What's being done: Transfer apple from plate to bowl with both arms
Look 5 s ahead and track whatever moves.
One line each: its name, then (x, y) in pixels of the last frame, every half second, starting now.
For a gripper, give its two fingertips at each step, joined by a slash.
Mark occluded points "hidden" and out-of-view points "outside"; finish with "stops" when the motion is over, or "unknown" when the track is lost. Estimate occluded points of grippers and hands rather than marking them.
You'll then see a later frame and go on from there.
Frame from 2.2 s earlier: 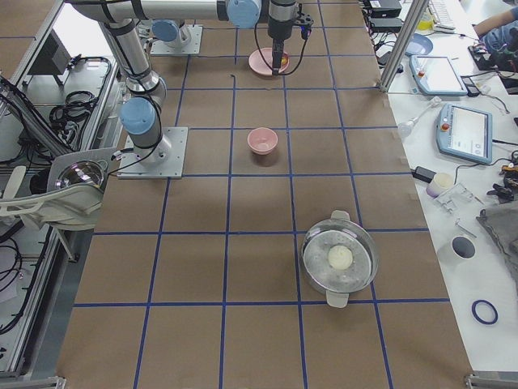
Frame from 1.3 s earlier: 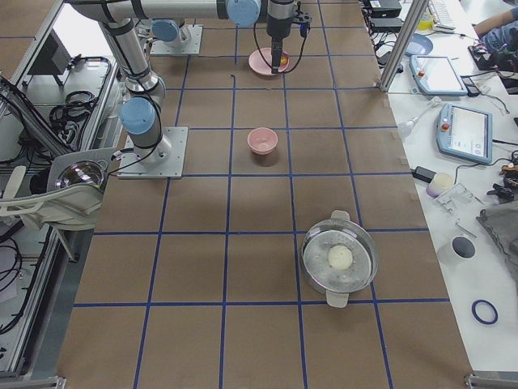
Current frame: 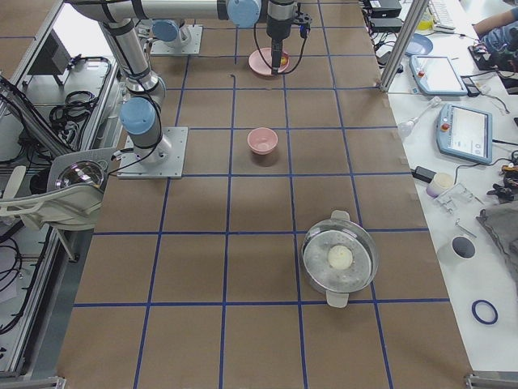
pink bowl: (262, 141) (262, 141) (262, 141) (262, 141) (262, 141) (262, 141) (262, 141) (263, 136) (268, 121) (270, 110) (268, 106)
robot's left gripper: outside outside outside/(286, 2) (278, 20)/(283, 29) (270, 39)/(276, 48) (276, 52)/(282, 58) (277, 51)/(283, 58) (282, 48)/(285, 56) (287, 46)/(287, 54) (288, 47)/(288, 56) (286, 50)/(287, 59)
robot's right gripper: (275, 58)/(274, 74) (275, 59)/(274, 74) (274, 62)/(273, 77) (276, 79)/(278, 96) (277, 115)/(279, 133) (268, 134)/(269, 152) (262, 140)/(263, 157) (260, 148)/(260, 153) (265, 140)/(265, 141) (268, 112)/(268, 112) (265, 108)/(265, 109)

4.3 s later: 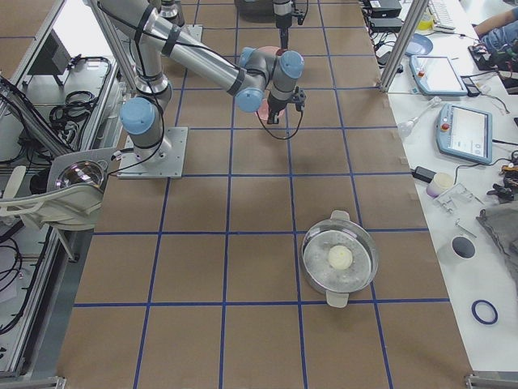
red-yellow apple: hidden hidden hidden hidden hidden hidden (265, 87) (265, 93) (265, 101) stops
robot's left gripper: (288, 46)/(288, 54) (287, 50)/(287, 59) (286, 50)/(286, 59) (284, 48)/(284, 56) (285, 41)/(287, 48) (277, 55)/(280, 62) (270, 75)/(274, 83) (266, 87)/(269, 95) (265, 88)/(269, 99) (271, 74)/(273, 85) (278, 46)/(281, 58)
robot's right gripper: (269, 120)/(269, 121) (266, 108)/(266, 109) (264, 109)/(264, 110) (266, 103)/(266, 113) (279, 91)/(279, 108) (288, 78)/(288, 95) (292, 77)/(291, 93) (295, 75)/(293, 91) (295, 73)/(293, 89) (295, 70)/(293, 86) (288, 62)/(286, 79)

